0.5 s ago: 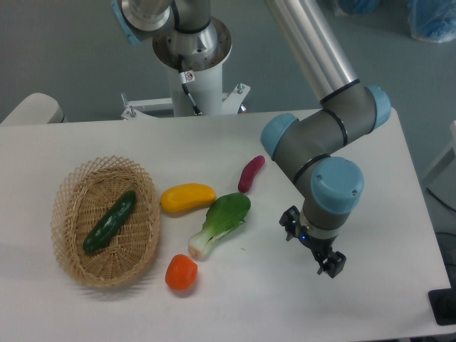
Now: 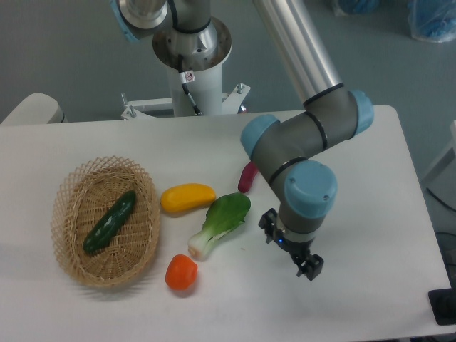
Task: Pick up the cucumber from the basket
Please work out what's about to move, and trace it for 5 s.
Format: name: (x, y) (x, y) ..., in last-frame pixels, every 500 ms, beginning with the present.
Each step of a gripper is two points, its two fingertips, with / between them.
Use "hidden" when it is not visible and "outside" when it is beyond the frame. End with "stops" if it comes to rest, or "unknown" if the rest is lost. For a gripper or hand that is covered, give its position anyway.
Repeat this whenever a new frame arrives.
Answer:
dark green cucumber: (110, 222) (110, 222) (110, 222) (110, 222) (110, 222) (110, 222) (120, 227) (141, 234) (190, 238) (266, 246) (317, 249)
gripper: (302, 272)/(273, 241) (253, 267)/(224, 238) (183, 253)/(154, 226) (137, 229)/(108, 204) (127, 228)/(97, 207) (122, 229)/(102, 218) (115, 230)/(106, 225) (136, 237)/(125, 231) (195, 243)/(184, 237) (267, 254)/(257, 246) (323, 262)/(314, 254)

